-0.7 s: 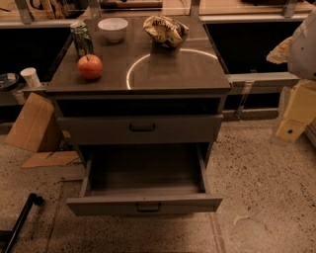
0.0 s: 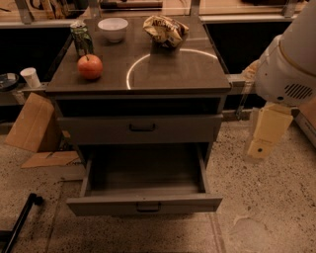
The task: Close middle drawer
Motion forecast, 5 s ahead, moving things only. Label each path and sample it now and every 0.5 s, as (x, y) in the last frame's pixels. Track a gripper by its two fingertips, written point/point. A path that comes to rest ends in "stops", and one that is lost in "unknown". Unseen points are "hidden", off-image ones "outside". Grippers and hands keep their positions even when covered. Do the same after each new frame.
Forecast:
robot gripper with yellow fingers: (243, 74)/(252, 160) (239, 86)/(250, 170) (235, 99)/(248, 181) (223, 126)/(241, 201) (217, 141)/(234, 211) (215, 152)/(228, 218) (209, 166)/(227, 229) (204, 190)/(217, 235) (199, 213)/(207, 240) (197, 225)/(200, 234) (198, 229)/(200, 232)

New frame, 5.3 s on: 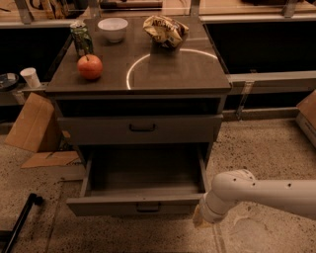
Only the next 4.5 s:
gray drawer with black handle: (145, 179) (145, 178) (145, 177) (145, 174) (145, 170) (145, 163) (145, 155) stops
robot gripper with yellow fingers: (194, 222)/(196, 226) (190, 214)/(192, 219) (187, 211)/(189, 216) (185, 205)/(188, 214) (183, 196)/(190, 217) (180, 185)/(195, 220) (179, 176)/(192, 213) (180, 181)/(187, 202) (182, 185)/(183, 190) (180, 176)/(187, 199)

